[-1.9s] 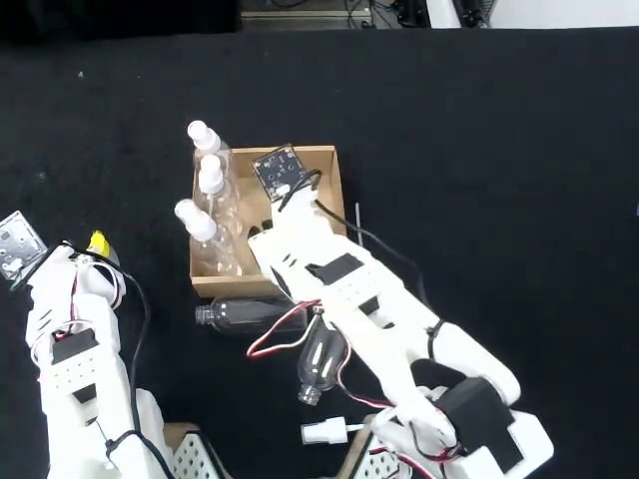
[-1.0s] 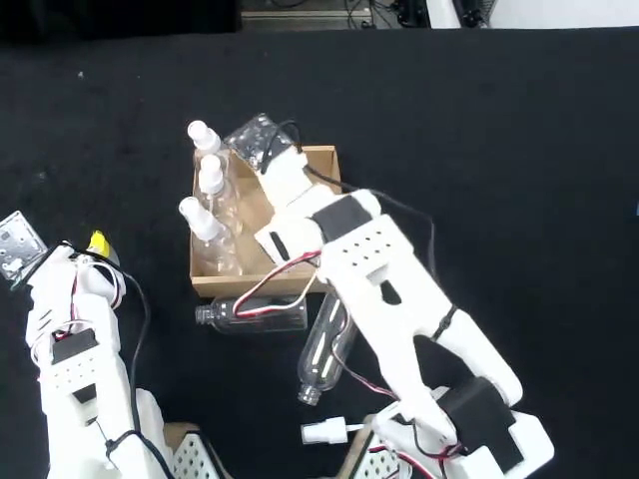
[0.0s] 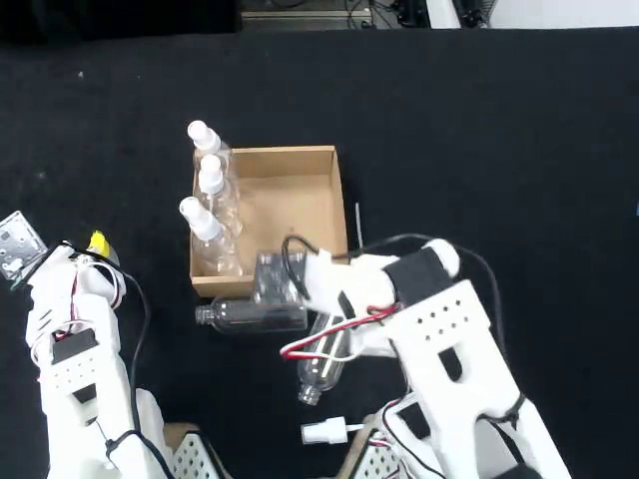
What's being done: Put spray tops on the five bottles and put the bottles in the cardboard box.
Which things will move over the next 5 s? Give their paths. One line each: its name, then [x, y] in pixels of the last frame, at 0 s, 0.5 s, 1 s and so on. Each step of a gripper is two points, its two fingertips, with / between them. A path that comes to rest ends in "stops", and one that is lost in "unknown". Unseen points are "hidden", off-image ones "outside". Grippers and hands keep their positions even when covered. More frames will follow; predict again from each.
clear plastic bottle: [326, 345] [326, 345] [326, 345] [326, 345] [330, 352] [339, 358] [377, 318] [512, 289] [518, 295] hidden hidden
right gripper: [350, 332]/[352, 316] [347, 343]/[335, 325] [343, 354]/[318, 334] [344, 358]/[312, 342] [347, 366]/[313, 350] [355, 372]/[321, 356] [391, 335]/[378, 304] [501, 307]/[532, 287] [505, 312]/[540, 297] [471, 308]/[497, 286] [437, 304]/[454, 274]

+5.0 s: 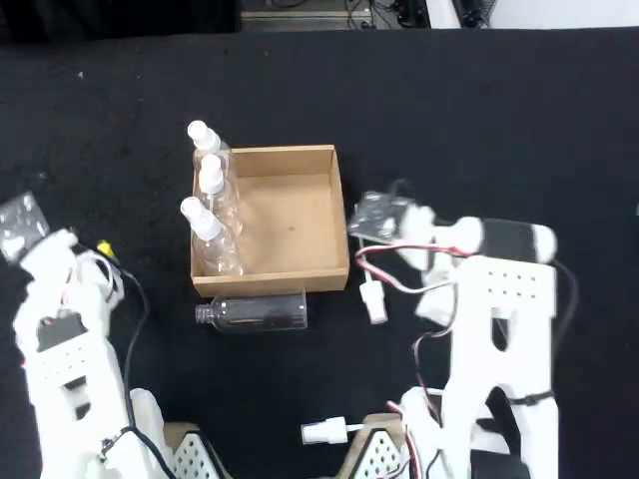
white spray top with tube: [345, 428] [345, 428] [345, 428] hidden hidden hidden hidden [369, 396] [346, 271] [222, 100] hidden
left gripper: [97, 246]/[105, 242] [79, 160]/[89, 155] [294, 295]/[298, 323] [309, 344]/[312, 377] [323, 392]/[326, 431] [327, 415]/[330, 450] [331, 416]/[334, 442] [336, 395]/[339, 416] [308, 283]/[317, 303] [154, 154]/[176, 165] [12, 222]/[35, 224]
right gripper: [437, 304]/[454, 274] [507, 307]/[537, 285] [556, 315]/[581, 293] [581, 323]/[604, 303] [605, 331]/[627, 312] [615, 334]/[636, 315] [615, 334]/[636, 315] [615, 334]/[636, 315] [608, 331]/[631, 313] [569, 315]/[601, 301] [514, 298]/[557, 290]

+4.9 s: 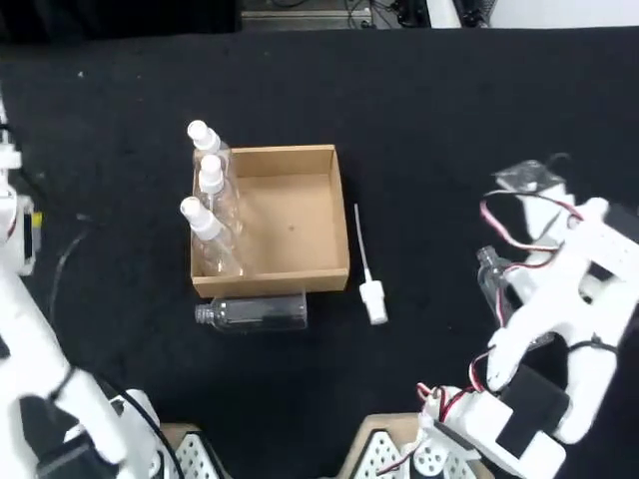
clear plastic bottle: [513, 301] [511, 301] [508, 301] [497, 297] [467, 292] [427, 302] [425, 308] stops
white spray top with tube: hidden hidden hidden hidden [95, 296] [123, 315] [119, 311] [114, 307] [117, 304] [114, 289] [111, 274]
left gripper: [10, 212]/[33, 214] [18, 262]/[41, 263] [18, 262]/[41, 263] [37, 281]/[62, 283] [77, 326]/[99, 337] [91, 346]/[105, 368] [79, 330]/[89, 350] [71, 318]/[76, 337] [76, 314]/[85, 328] [78, 302]/[92, 301] [79, 290]/[99, 274]
right gripper: [519, 297]/[561, 289] [491, 302]/[539, 290] [490, 307]/[527, 293] [481, 300]/[516, 290] [451, 291]/[486, 286] [410, 299]/[446, 296] [408, 305]/[444, 302] stops

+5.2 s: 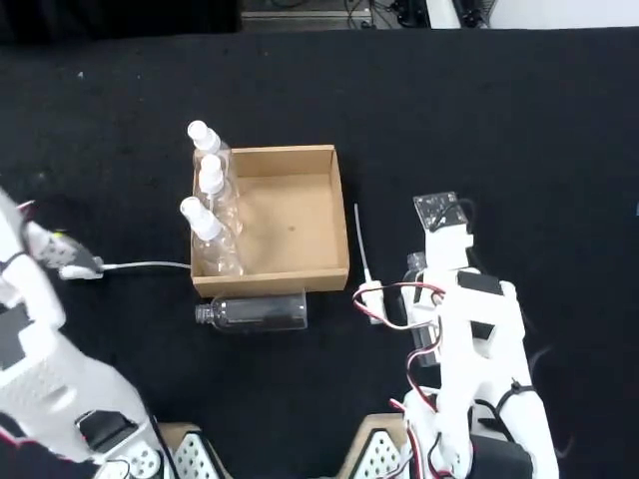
clear plastic bottle: [424, 310] [424, 310] [424, 310] [425, 309] [426, 305] [428, 301] [408, 229] [351, 201] [331, 201] [333, 205] [333, 206]
white spray top with tube: [110, 268] [110, 269] [84, 275] [50, 281] hidden hidden hidden [45, 105] [169, 69] [270, 47] [298, 55]
left gripper: [80, 285]/[102, 263] [79, 293]/[111, 261] [67, 285]/[84, 266] [35, 284]/[51, 267] outside outside outside [0, 12]/[14, 6] [135, 5]/[169, 2] [246, 0]/[295, 0] [278, 10]/[330, 17]
right gripper: [407, 307]/[442, 304] [407, 307]/[442, 304] [407, 307]/[442, 304] [408, 305]/[443, 302] [409, 300]/[444, 297] [410, 294]/[446, 291] [385, 218]/[430, 211] [318, 197]/[372, 181] [296, 193]/[351, 173] stops

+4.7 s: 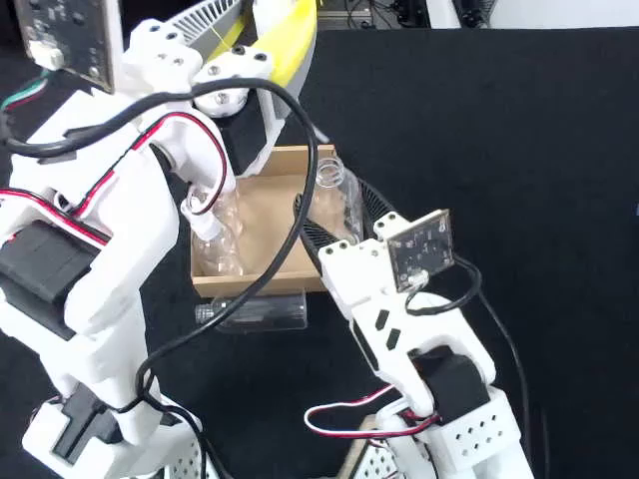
clear plastic bottle: [333, 206] [333, 206] [333, 206] [334, 203] [336, 200] [333, 192] [314, 170] [305, 170] [299, 176] [311, 171] [416, 150]
white spray top with tube: [283, 48] [308, 60] [308, 68] [309, 89] [322, 122] [329, 143] [310, 122] [301, 125] [295, 134] [310, 128] [425, 98]
left gripper: [260, 0]/[310, 0] [290, 17]/[343, 28] [289, 27]/[343, 46] [230, 38]/[291, 55] [145, 54]/[217, 63] [72, 86]/[144, 89] [45, 184]/[76, 188] [52, 218]/[68, 219] [66, 236]/[77, 233] [72, 244]/[80, 239] [73, 245]/[81, 240]
right gripper: [299, 196]/[352, 176] [299, 196]/[352, 176] [299, 196]/[352, 176] [299, 191]/[354, 173] [299, 184]/[357, 168] [296, 175]/[355, 161] [281, 156]/[333, 144] [274, 157]/[323, 148] [270, 163]/[315, 156] [284, 156]/[329, 149] [389, 125]/[440, 123]

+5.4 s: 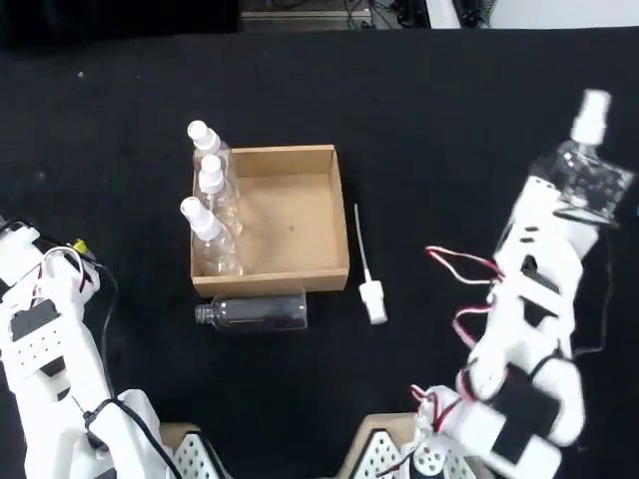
clear plastic bottle: [563, 180] [423, 167] [306, 159] [292, 165] [287, 168] stops
white spray top with tube: [585, 130] [429, 118] [300, 112] [286, 121] [281, 125] [279, 126] [277, 127] [276, 127] [275, 128] [277, 127] [280, 126]
right gripper: [544, 155]/[589, 164] [400, 148]/[445, 145] [279, 144]/[325, 132] [265, 148]/[308, 138] [262, 151]/[302, 141] [260, 153]/[300, 143] [258, 154]/[298, 144] [257, 155]/[297, 144] [256, 156]/[297, 145] [257, 155]/[299, 142] [260, 154]/[302, 139]

